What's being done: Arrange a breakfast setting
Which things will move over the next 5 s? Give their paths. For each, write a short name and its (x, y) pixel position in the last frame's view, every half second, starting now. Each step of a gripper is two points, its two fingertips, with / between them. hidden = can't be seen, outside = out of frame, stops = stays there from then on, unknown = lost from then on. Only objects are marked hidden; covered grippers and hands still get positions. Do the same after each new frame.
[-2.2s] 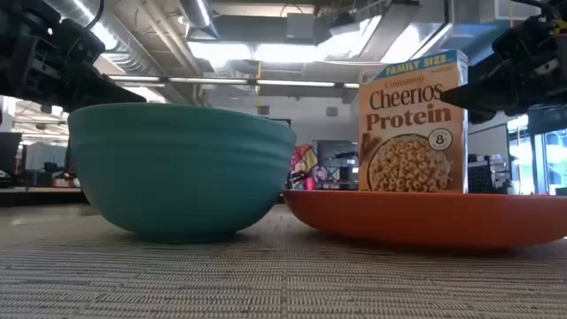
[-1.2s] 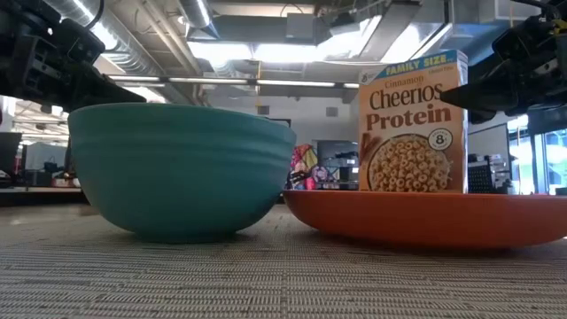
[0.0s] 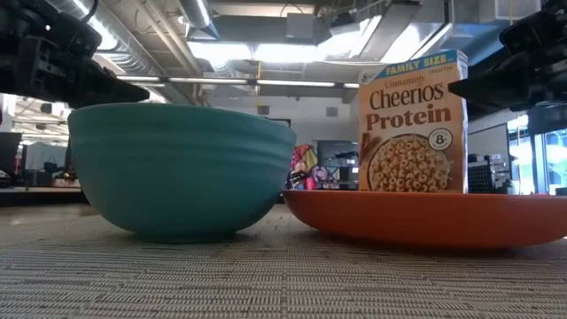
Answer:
Cheerios cereal box: (414, 132) (414, 132) (414, 132) (414, 132) (414, 132) (414, 132) (414, 132) (414, 132) (396, 132) (377, 132) (360, 131)
robot's left gripper: (148, 94)/(148, 94) (154, 85)/(154, 85) (157, 59)/(157, 59) (163, 53)/(159, 44) (164, 44)/(161, 37) (207, 41)/(209, 36) (282, 74)/(288, 68) (301, 100)/(306, 98) (299, 101)/(304, 100) (295, 101)/(301, 100) (308, 92)/(313, 88)
robot's right gripper: (452, 88)/(452, 88) (446, 65)/(445, 65) (442, 72)/(433, 86) (438, 34)/(441, 50) (452, 14)/(461, 21) (459, 47)/(473, 53) (475, 86)/(490, 88) (458, 93)/(476, 94) (435, 94)/(451, 95) (389, 85)/(398, 92) (384, 98)/(393, 101)

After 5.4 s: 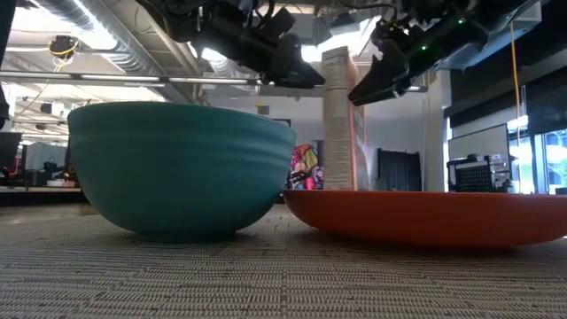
Cheerios cereal box: (346, 131) (349, 131) (349, 131) (347, 131) (346, 131) (351, 131) (357, 120) (348, 81) (302, 33) (216, 11) (175, 14)
robot's left gripper: (313, 86)/(323, 83) (324, 112)/(340, 107) (324, 131)/(351, 122) (340, 140)/(370, 134) (323, 148)/(353, 151) (329, 156)/(346, 158) (333, 154)/(347, 155) (323, 103)/(333, 105) (257, 25)/(259, 25) (164, 2)/outside (135, 0)/outside
robot's right gripper: (348, 98)/(354, 103) (377, 86)/(385, 90) (390, 85)/(400, 88) (390, 84)/(400, 87) (391, 86)/(401, 88) (390, 85)/(401, 88) (390, 85)/(401, 88) (406, 58)/(417, 64) (422, 34)/(432, 43) (419, 47)/(430, 55) (417, 54)/(429, 62)

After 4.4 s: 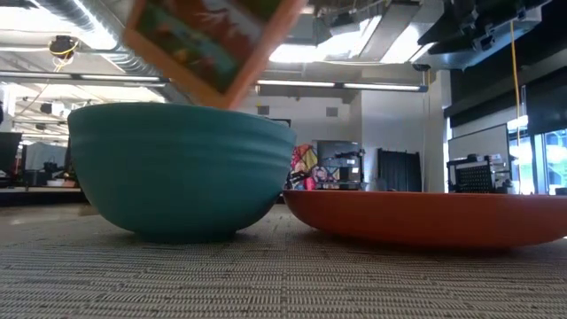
Cheerios cereal box: (226, 11) (175, 14) (174, 14) (167, 20) (165, 24) (164, 27) (166, 25) (161, 27) stops
robot's left gripper: (180, 1)/outside (135, 2)/outside (141, 6)/(118, 13) (154, 10)/(134, 21) (163, 13)/(143, 25) (172, 6)/(152, 20) outside/(153, 11) outside/(153, 11) (174, 0)/(155, 16) stops
robot's right gripper: (419, 45)/(430, 53) (418, 53)/(429, 61) (415, 62)/(428, 70) (408, 73)/(422, 80) stops

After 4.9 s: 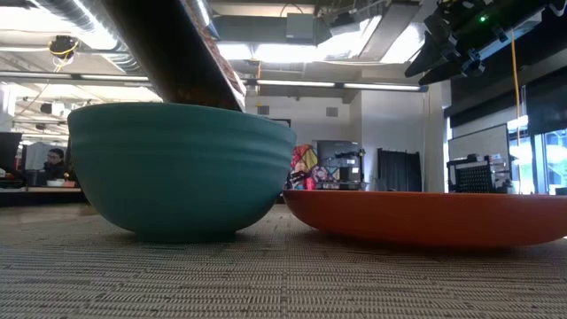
Cheerios cereal box: (161, 28) (163, 28) (159, 28) (159, 27) (164, 25) (173, 21) (177, 13) (182, 5) (209, 2) (261, 8) (308, 27)
robot's left gripper: (173, 1)/(153, 16) (171, 0)/(152, 16) (170, 0)/(150, 16) outside/(150, 13) outside/(148, 11) (157, 2)/(138, 16) outside/(127, 10) outside outside outside (271, 19)/(272, 8)
robot's right gripper: (407, 75)/(421, 82) (407, 75)/(421, 83) (408, 76)/(421, 83) (408, 76)/(421, 83) (408, 76)/(421, 83) (409, 78)/(422, 85) (408, 78)/(421, 85) (401, 66)/(411, 78) outside/(383, 24) outside outside

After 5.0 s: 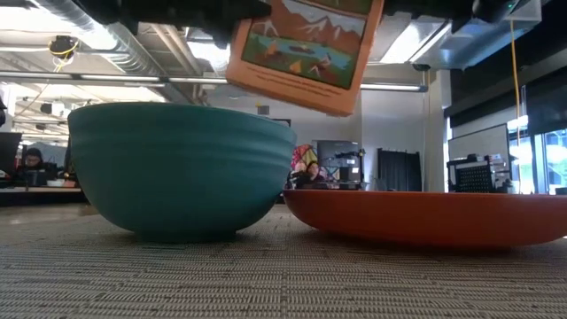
Cheerios cereal box: (308, 27) (307, 32) (369, 77) (426, 123) (435, 133) stops
robot's left gripper: (271, 19)/(272, 8) (267, 34)/(271, 24) (232, 60)/(239, 51) (219, 40)/(227, 30) (219, 37)/(227, 26) (212, 48)/(220, 37) (193, 60)/(206, 59) (171, 62)/(184, 61) (153, 101)/(163, 102) (147, 117)/(154, 117) (147, 119)/(150, 119)
robot's right gripper: outside (332, 2)/(332, 6) (383, 56)/(383, 58) (438, 113)/(441, 113) (441, 125)/(450, 125) (435, 89)/(454, 90) (449, 1)/(466, 6) outside outside/(399, 5) outside/(410, 0) outside/(410, 2)

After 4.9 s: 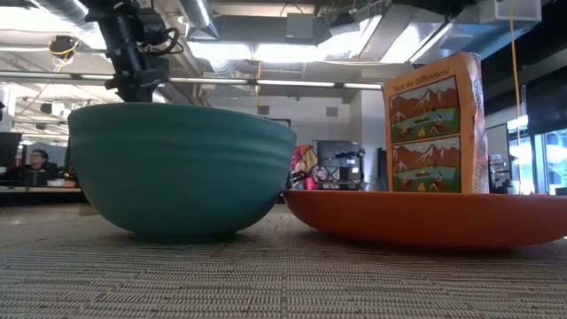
brown donut: hidden hidden (150, 118) (154, 108) (155, 108) (155, 108) (156, 108) (159, 106) (197, 56) (266, 15) (330, 41)
robot's left gripper: (146, 119)/(151, 119) (149, 118)/(151, 118) (154, 92)/(156, 91) (187, 43)/(187, 41) (177, 54)/(179, 53) (163, 78)/(169, 78) (156, 94)/(162, 97) (160, 101)/(162, 102) (189, 50)/(189, 50) outside (332, 32)/(329, 35)
robot's right gripper: outside/(410, 2) outside/(411, 3) outside outside outside outside outside/(419, 4) outside/(418, 7) outside/(417, 4) outside outside

